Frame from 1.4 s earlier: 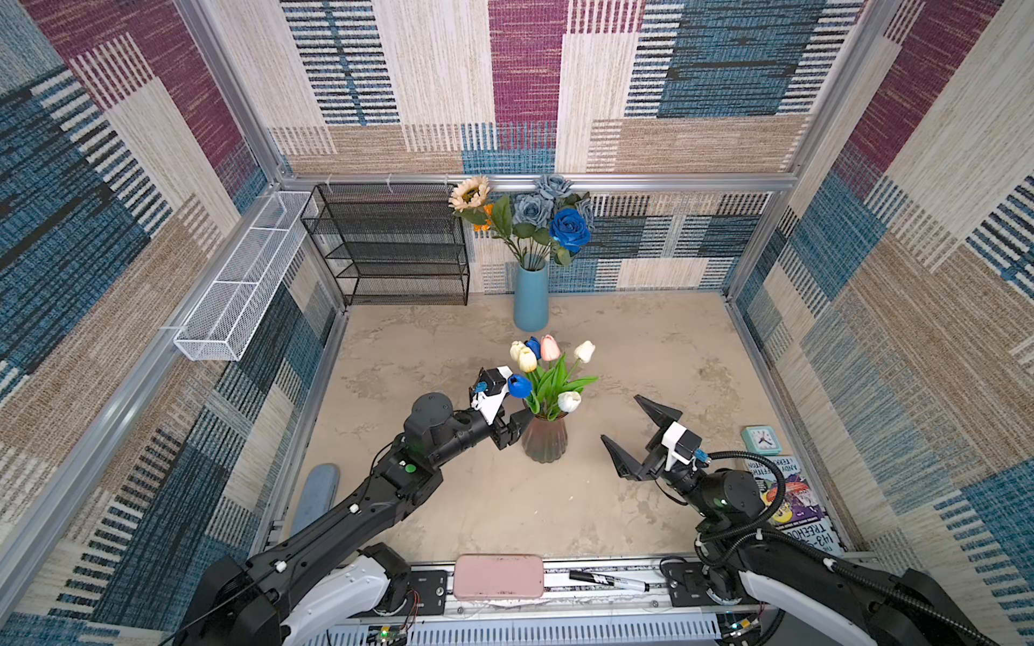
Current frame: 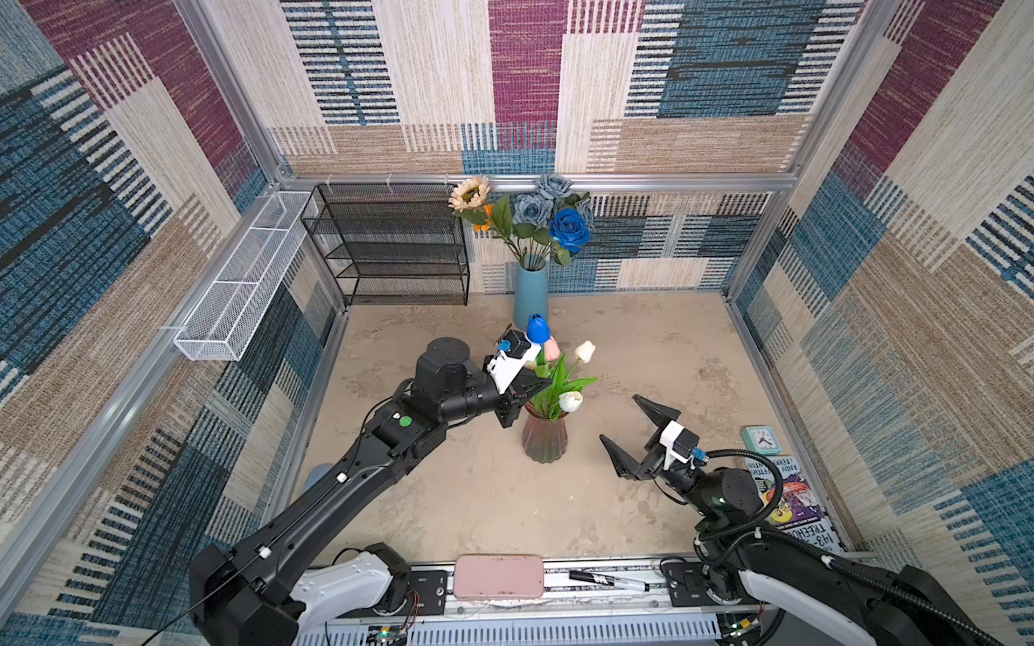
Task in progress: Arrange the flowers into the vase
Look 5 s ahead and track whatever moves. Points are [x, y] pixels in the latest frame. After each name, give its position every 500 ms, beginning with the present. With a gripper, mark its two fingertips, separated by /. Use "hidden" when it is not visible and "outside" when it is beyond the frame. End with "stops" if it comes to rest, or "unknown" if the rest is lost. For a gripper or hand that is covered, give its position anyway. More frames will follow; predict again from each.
blue tulip: [540, 359] [543, 357] [547, 365] [551, 393] [553, 394] [553, 394] [553, 393] [553, 389] [553, 381] [596, 305] [606, 290]
brown ribbed vase with tulips: [545, 430] [545, 430] [545, 430] [545, 430] [545, 430] [545, 430] [545, 429] [545, 425] [546, 415] [586, 338] [596, 321]
bright blue rose: [561, 241] [561, 241] [561, 241] [561, 241] [561, 241] [561, 241] [561, 241] [561, 241] [561, 241] [564, 234] [581, 230]
robot's left gripper: [548, 378]/[550, 382] [542, 370]/[545, 373] [546, 376]/[548, 380] [535, 376]/[554, 406] [500, 399]/[526, 441] [478, 412]/[513, 447] [475, 408]/[512, 441] [474, 405]/[511, 438] [476, 399]/[513, 431] [464, 391]/[504, 416] [457, 389]/[499, 413]
robot's right gripper: [602, 436]/[634, 397] [601, 435]/[633, 397] [601, 435]/[633, 397] [596, 433]/[627, 395] [571, 433]/[594, 392] [550, 436]/[567, 397] [535, 425]/[550, 388] [535, 413]/[546, 388] [536, 404]/[548, 380] [574, 324]/[591, 307] [587, 299]/[604, 286]

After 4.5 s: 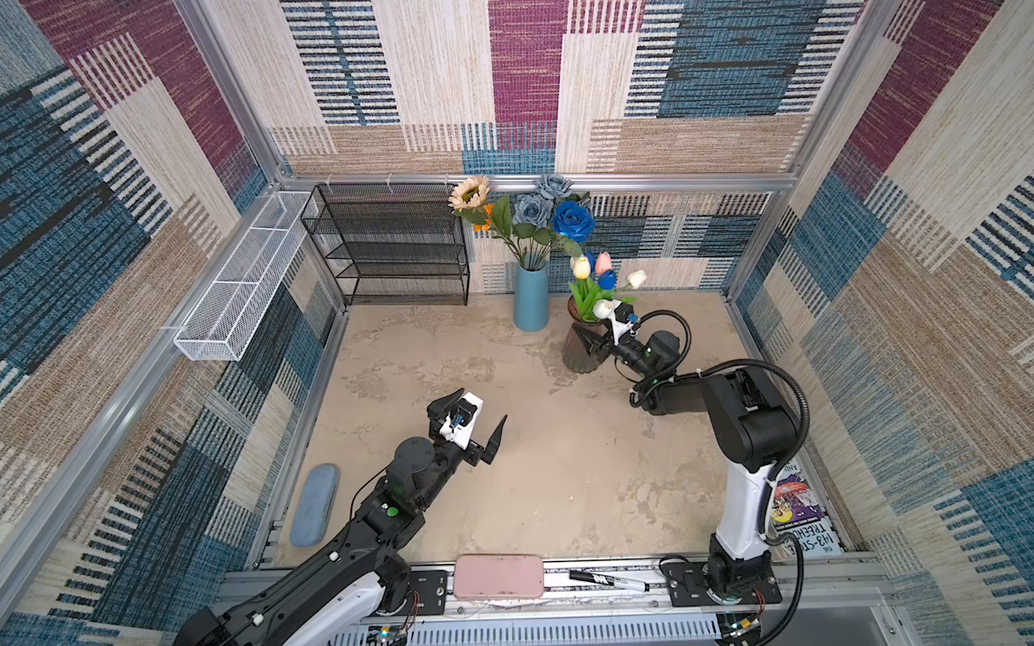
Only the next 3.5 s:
blue tulip: [596, 305] [606, 290] [627, 296] [635, 285] [624, 273] stops
brown ribbed vase with tulips: [586, 338] [596, 321] [615, 327] [623, 312] [613, 302] stops
bright blue rose: [564, 234] [581, 230] stops
robot's left gripper: [464, 391]/[504, 416] [457, 389]/[499, 413] [458, 390]/[500, 414] [458, 389]/[500, 413] [459, 385]/[501, 408] [462, 383]/[504, 407] [415, 375]/[462, 382] [364, 406]/[409, 397]
robot's right gripper: [574, 324]/[590, 308] [587, 299]/[604, 286] [600, 318]/[619, 305] [611, 293]/[631, 281] [603, 287]/[621, 274] [600, 290]/[627, 271] [618, 324]/[651, 307] [682, 368]/[729, 374]

